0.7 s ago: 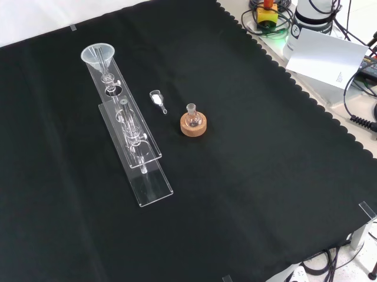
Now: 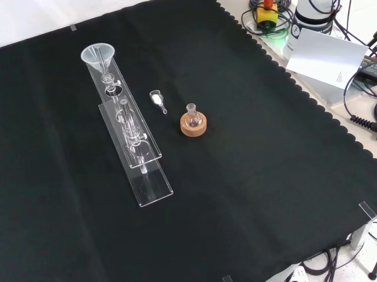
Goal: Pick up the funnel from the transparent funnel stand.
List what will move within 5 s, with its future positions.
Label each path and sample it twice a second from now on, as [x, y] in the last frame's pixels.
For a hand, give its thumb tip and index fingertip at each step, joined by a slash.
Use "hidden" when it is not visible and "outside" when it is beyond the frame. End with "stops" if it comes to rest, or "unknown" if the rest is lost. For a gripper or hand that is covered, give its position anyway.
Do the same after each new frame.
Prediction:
white five-fingered robot hand: outside outside outside outside outside outside outside [120, 20]/[74, 12] [118, 32]/[67, 26] [119, 38]/[69, 36] [120, 42]/[69, 42]

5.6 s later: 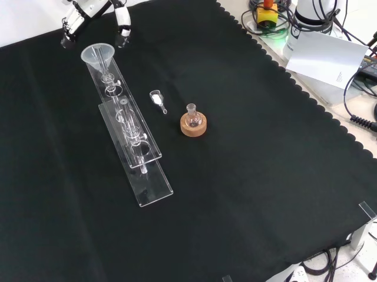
translucent plastic funnel: [98, 57] [98, 57] [98, 57] [98, 57] [98, 57] [98, 57] [98, 57] [98, 57] [98, 57] [97, 55] [97, 41]
white five-fingered robot hand: [121, 47]/[65, 47] [122, 51]/[67, 52] [124, 54]/[69, 57] [125, 57]/[70, 61] [124, 58]/[70, 61] [124, 58]/[70, 62] [123, 59]/[70, 63] [122, 59]/[70, 63] [120, 59]/[73, 62] [118, 58]/[72, 61] [117, 44]/[71, 45]

